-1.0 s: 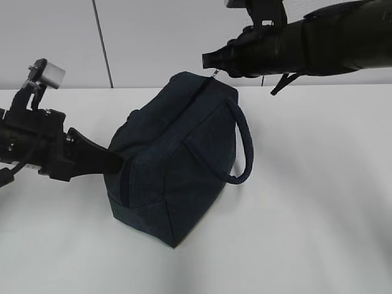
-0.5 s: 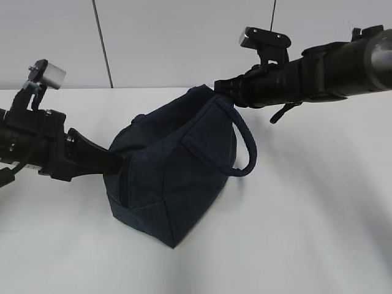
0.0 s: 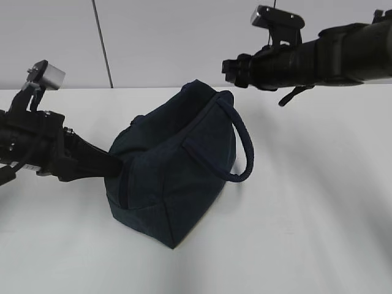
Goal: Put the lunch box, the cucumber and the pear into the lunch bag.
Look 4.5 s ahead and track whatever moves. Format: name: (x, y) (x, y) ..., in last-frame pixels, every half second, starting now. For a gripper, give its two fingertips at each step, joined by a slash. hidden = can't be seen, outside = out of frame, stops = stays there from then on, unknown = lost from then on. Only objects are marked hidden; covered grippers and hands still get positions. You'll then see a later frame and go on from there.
robot's left gripper: (118, 166)/(122, 169) (94, 158)/(104, 166) (9, 122)/(29, 126) outside outside stops
robot's right gripper: (227, 76)/(243, 78) (226, 26)/(251, 26) (260, 131)/(280, 127) (363, 199)/(389, 191) outside outside stops

